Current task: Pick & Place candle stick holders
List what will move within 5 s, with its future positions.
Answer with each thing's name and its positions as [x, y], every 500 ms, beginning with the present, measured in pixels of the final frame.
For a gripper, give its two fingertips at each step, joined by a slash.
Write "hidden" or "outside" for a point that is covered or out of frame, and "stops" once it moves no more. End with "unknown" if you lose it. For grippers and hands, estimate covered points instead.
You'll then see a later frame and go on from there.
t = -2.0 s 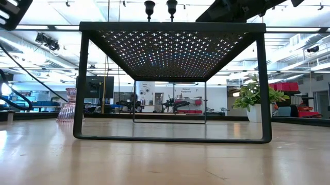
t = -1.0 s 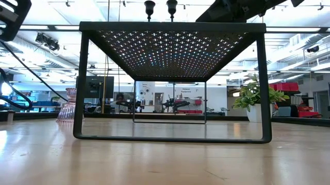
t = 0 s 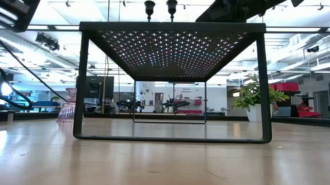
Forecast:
black metal candlestick holder: hidden hidden [103, 1] [131, 3] [148, 7] [165, 11] [171, 13] [170, 13] [180, 13] [196, 15] [209, 18]
robot's right gripper: [195, 23]/[198, 34] [192, 10]/[194, 24] outside outside outside outside outside outside outside outside outside

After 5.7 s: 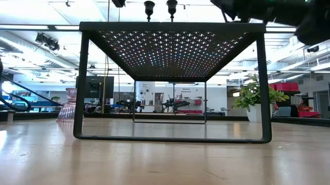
black metal candlestick holder: [228, 23] [217, 24] [205, 25] [201, 28] [197, 26] [196, 21] [226, 17] [253, 17] [258, 20] [259, 24] [260, 28]
robot's right gripper: outside [202, 11]/[202, 11] [196, 25]/[196, 25] [194, 25]/[194, 25] [188, 24]/[188, 24] [190, 23]/[190, 23] [214, 5]/[214, 5] [242, 4]/[242, 4] [246, 9]/[246, 9] [248, 16]/[248, 16] [244, 22]/[244, 22]

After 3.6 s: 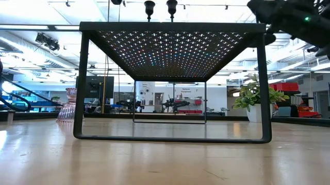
black metal candlestick holder: [258, 17] [259, 21] [260, 25] [260, 29] [255, 22] [245, 20] [226, 21] [205, 24] [197, 31] [195, 33] [206, 32]
robot's right gripper: [248, 3]/[248, 3] outside [244, 23]/[244, 23] [247, 23]/[247, 23] [245, 6]/[245, 6] [235, 8]/[235, 8] [210, 19]/[210, 19] [198, 18]/[198, 18] [187, 27]/[187, 27] [186, 29]/[186, 29] [185, 34]/[185, 36]

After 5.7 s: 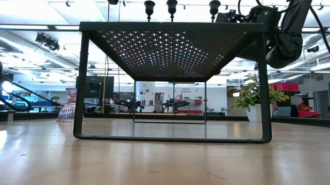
black metal candlestick holder: [212, 35] [204, 34] [196, 33] [196, 33] [196, 30] [197, 26] stops
robot's right gripper: [185, 35]/[186, 36] [179, 29]/[179, 29] [175, 26]/[175, 26] [175, 26]/[175, 26] [173, 30]/[173, 31] [172, 28]/[174, 34] [172, 27]/[173, 34] [172, 29]/[173, 36] [173, 24]/[174, 32] [185, 19]/[185, 28] [215, 19]/[213, 33]

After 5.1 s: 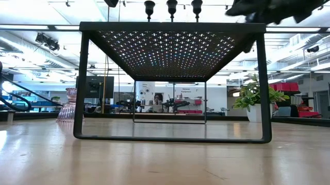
pink ribbed glass candle holder: hidden hidden hidden hidden hidden [327, 109] [327, 108] [326, 106] [323, 102] [320, 101] [316, 99]
robot's right gripper: [225, 15]/[221, 33] outside outside outside outside outside outside outside outside outside outside/[296, 75]

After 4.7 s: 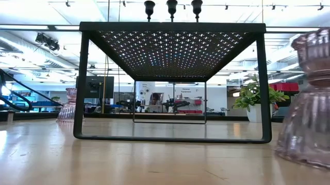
pink ribbed glass candle holder: [318, 101] [315, 99] [304, 86] [260, 59] [216, 32] [172, 5] [174, 6] [173, 5] [172, 9] [173, 9] [169, 6]
robot's right gripper: outside/[318, 76] [314, 64]/[279, 97] [295, 57]/[277, 80] outside outside outside outside/[167, 6] outside/[166, 6] [161, 1]/[166, 11] outside/[166, 12] outside/[166, 10]

